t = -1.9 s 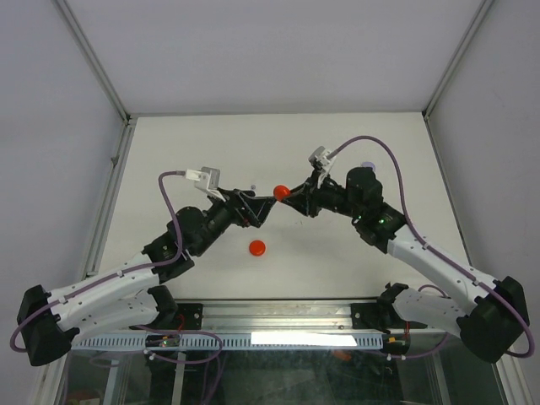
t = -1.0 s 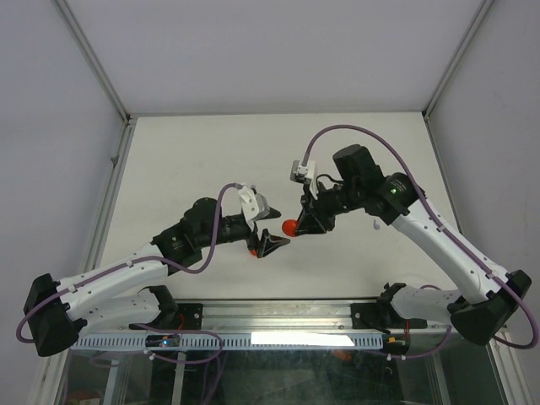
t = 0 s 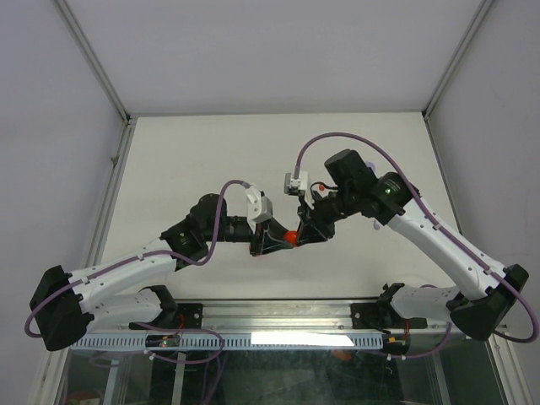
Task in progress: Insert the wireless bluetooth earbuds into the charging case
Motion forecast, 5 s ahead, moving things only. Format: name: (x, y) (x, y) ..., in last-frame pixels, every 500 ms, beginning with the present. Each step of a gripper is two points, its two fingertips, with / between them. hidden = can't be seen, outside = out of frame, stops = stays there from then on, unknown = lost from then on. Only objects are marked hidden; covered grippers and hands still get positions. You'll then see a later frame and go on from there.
red charging case: (290, 238) (286, 235) (276, 229) (275, 224) (274, 224) (273, 225) (265, 223) stops
robot's left gripper: (293, 237)/(294, 244) (287, 236)/(289, 241) (277, 228)/(279, 234) (277, 223)/(278, 229) (276, 226)/(278, 232) (274, 227)/(276, 232) (265, 226)/(267, 231) stops
robot's right gripper: (297, 241)/(297, 237) (293, 241)/(294, 230) (286, 232)/(288, 218) (279, 228)/(278, 214) (279, 223)/(279, 213) (278, 217)/(279, 206) (296, 191)/(307, 185) (318, 189)/(329, 188) (316, 181)/(322, 180) (310, 193)/(312, 193) (317, 198)/(322, 197)

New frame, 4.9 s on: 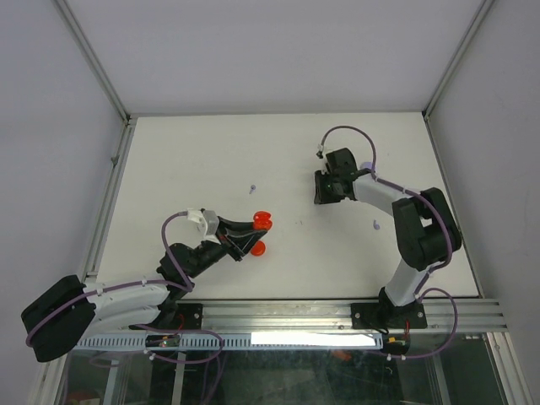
red earbud A: hidden (319, 190) (319, 190) (318, 196) (312, 194) (306, 188) (294, 191) (281, 202) (277, 214) (276, 218) (275, 220)
robot's left gripper: (263, 224)/(265, 228) (262, 225)/(265, 229) (263, 226)/(265, 230) (263, 227)/(266, 231) (263, 226)/(266, 230) (262, 224)/(265, 227) (260, 218)/(262, 221) (264, 221)/(266, 225) (271, 228)/(272, 233) stops
robot's right gripper: (316, 201)/(320, 201) (317, 183)/(323, 182) (319, 188)/(324, 187) (319, 189)/(322, 188) (313, 192)/(316, 191) (307, 180)/(310, 178) (294, 181)/(296, 178) (278, 201)/(280, 197) (273, 215)/(275, 211) (273, 219)/(274, 215) (273, 222)/(274, 218)

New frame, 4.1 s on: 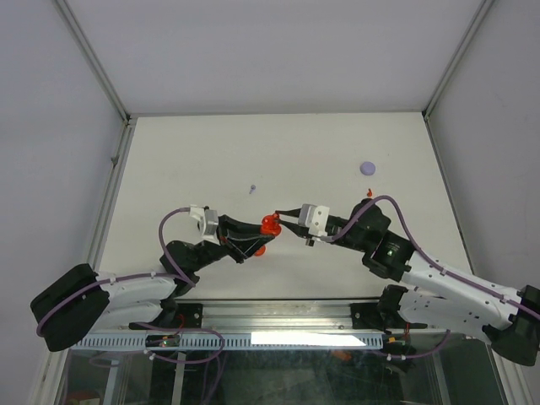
robot's right gripper: (273, 218)/(274, 214) (272, 220)/(274, 216) (273, 222)/(274, 218) (272, 222)/(273, 218) (272, 222)/(273, 218) (272, 222)/(274, 218) (274, 225)/(275, 221) (272, 229)/(274, 222) (275, 236)/(282, 217) (272, 228)/(284, 206) (278, 220)/(293, 200)

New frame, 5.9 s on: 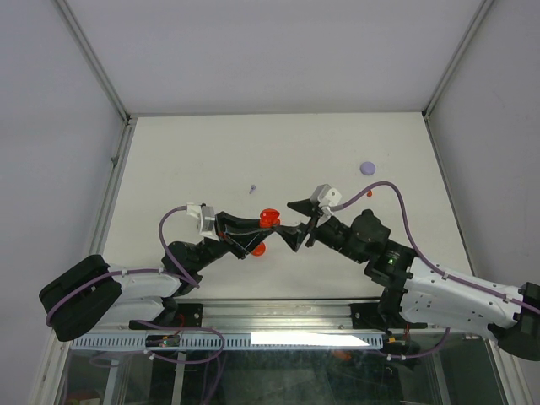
red charging case: (269, 219) (268, 219) (266, 220) (265, 220) (266, 216) (263, 210) (258, 206) (254, 202) stops
red earbud A: (273, 222) (272, 222) (269, 222) (268, 223) (268, 218) (266, 213) (261, 209) (256, 204) stops
red earbud B: (370, 193) (370, 193) (370, 193) hidden hidden hidden hidden (358, 198) (345, 209) (325, 224) hidden
robot's left gripper: (271, 222)/(272, 226) (271, 222)/(272, 226) (271, 225)/(272, 230) (263, 223)/(266, 228) (264, 221)/(267, 226) (259, 206)/(261, 211) (256, 208)/(258, 214) (251, 202)/(253, 208) stops
robot's right gripper: (272, 225)/(287, 204) (278, 220)/(294, 202) (282, 218)/(300, 200) (293, 203)/(315, 188) (325, 195)/(346, 195) (364, 186)/(378, 192) (368, 189)/(377, 192) (370, 191)/(373, 192) (334, 210)/(336, 210) (321, 223)/(329, 223) (312, 227)/(320, 226)

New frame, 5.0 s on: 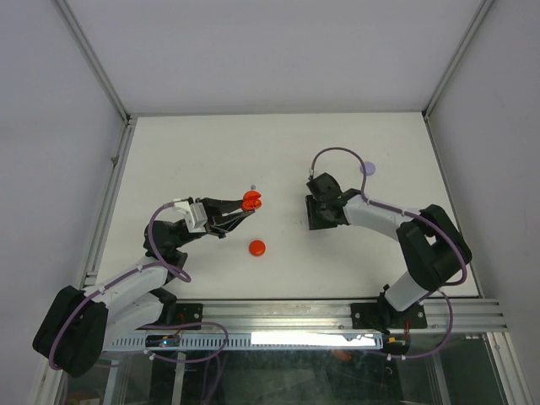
red earbud B: hidden hidden (321, 220) (321, 220) (320, 221) hidden (317, 224) (315, 224) (314, 220) (311, 213) hidden
robot's right gripper: (310, 227)/(319, 226) (303, 216)/(312, 214) (313, 211)/(326, 208) (308, 216)/(324, 212) (310, 222)/(324, 219) (310, 231)/(322, 228) (311, 218)/(319, 216) (312, 222)/(318, 220) (312, 222)/(315, 221) (299, 196)/(302, 196) (281, 169)/(283, 168)

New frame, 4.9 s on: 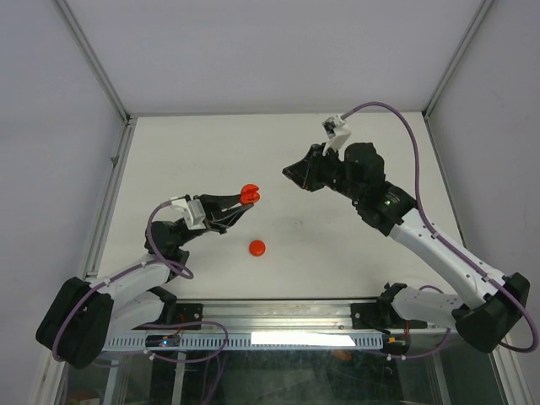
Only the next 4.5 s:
red charging case: (249, 194) (247, 192) (243, 192) (243, 193) (242, 194) (240, 191) (239, 190) (241, 190) (242, 191) (244, 193)
red earbud A: (251, 197) (251, 194) hidden hidden hidden (241, 192) (241, 192) (244, 192) (245, 192) hidden
red earbud B: hidden (265, 183) (245, 193) (244, 194) stops
robot's right gripper: (284, 170)/(287, 170) (262, 181)/(263, 180) (243, 191)/(244, 190) (241, 190)/(242, 189) (242, 191)/(244, 190) (243, 191)/(245, 190) (244, 192)/(245, 191) (243, 196)/(248, 195) (249, 199)/(257, 194) (243, 199)/(254, 190)

